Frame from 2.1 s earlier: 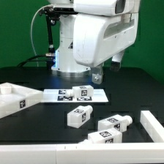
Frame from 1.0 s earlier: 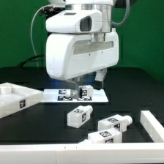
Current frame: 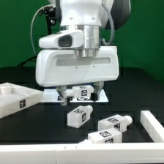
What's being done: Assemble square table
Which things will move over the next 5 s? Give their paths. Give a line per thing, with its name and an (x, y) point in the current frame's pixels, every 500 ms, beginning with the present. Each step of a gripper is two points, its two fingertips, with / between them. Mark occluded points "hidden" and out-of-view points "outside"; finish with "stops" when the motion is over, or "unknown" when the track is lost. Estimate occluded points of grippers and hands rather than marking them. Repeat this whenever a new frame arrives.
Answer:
white table leg: (80, 116) (80, 116) (80, 116) (81, 116) (83, 117) (83, 117) (83, 117) (83, 117) (84, 117) (84, 117) (87, 110)
gripper: (67, 105)/(92, 101) (66, 107)/(93, 105) (67, 108)/(95, 107) (70, 114)/(91, 114) (112, 87)/(114, 87) (113, 88)/(113, 88) (95, 95)/(101, 95) (66, 107)/(94, 107) (68, 118)/(96, 117) (70, 118)/(97, 118) (78, 118)/(90, 118)

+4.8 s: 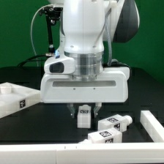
white table leg: (84, 117) (93, 100) (106, 85) (110, 92) (108, 97) (107, 100) stops
gripper: (74, 118)/(94, 118) (90, 95)/(102, 94) (100, 85)/(111, 85) (105, 94)/(115, 94) (101, 99)/(114, 99) (93, 83)/(118, 83) (96, 83)/(124, 83) (97, 100)/(125, 101) (96, 116)/(124, 118) (97, 112)/(126, 114) (98, 114)/(128, 116)

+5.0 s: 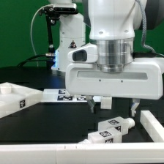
white table leg: (107, 100) (107, 100) (107, 100) (107, 100) (107, 100) (107, 100) (107, 98) (107, 96) stops
white table leg: (116, 127) (113, 126) (111, 126) (108, 125) (105, 119) (104, 112) (109, 105) (116, 100) (130, 98) (135, 99) (135, 100)
gripper: (98, 114)/(128, 116) (97, 123)/(127, 125) (93, 123)/(122, 125) (90, 124)/(119, 126) (95, 124)/(110, 124) (100, 103)/(112, 104) (102, 104)/(113, 104) (113, 96)/(124, 97) (126, 94)/(136, 94) (131, 97)/(141, 97) (121, 90)/(142, 90)

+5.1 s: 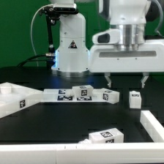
white table leg: (103, 139) (103, 139) (103, 139) (103, 139) (103, 139) (103, 139) (103, 139) (103, 139) (103, 139) (101, 139) (96, 133)
gripper: (115, 88)/(139, 88) (106, 92)/(132, 91) (102, 101)/(131, 101) (104, 104)/(134, 102) (101, 117)/(132, 119) (92, 122)/(123, 124) (85, 126)/(115, 131) (81, 127)/(111, 131) (84, 130)/(114, 135) (91, 133)/(119, 140) (97, 133)/(109, 136)

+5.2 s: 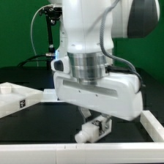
white table leg: (94, 129) (87, 119) (80, 108) (77, 102) (74, 96) (73, 98) (70, 101) stops
gripper: (91, 124)/(101, 128) (88, 109)/(97, 113) (79, 99)/(85, 103) (76, 99)/(83, 103) (75, 92)/(79, 96) (73, 93)/(78, 97) (70, 97)/(74, 101) (68, 96)/(75, 102) (55, 78)/(68, 84) (50, 79)/(65, 84) (41, 80)/(61, 82)

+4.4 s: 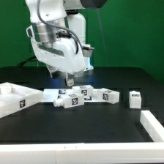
white square tabletop: (5, 99) (5, 99) (5, 99) (5, 99) (5, 99) (5, 99) (5, 99) (6, 99) (11, 97) (15, 96) (22, 89)
gripper: (54, 79)/(67, 85) (42, 80)/(62, 82) (34, 81)/(56, 82) (25, 84)/(50, 82) (3, 88)/(27, 85) outside/(23, 85) outside/(12, 87) outside/(2, 95) outside/(3, 99) outside outside

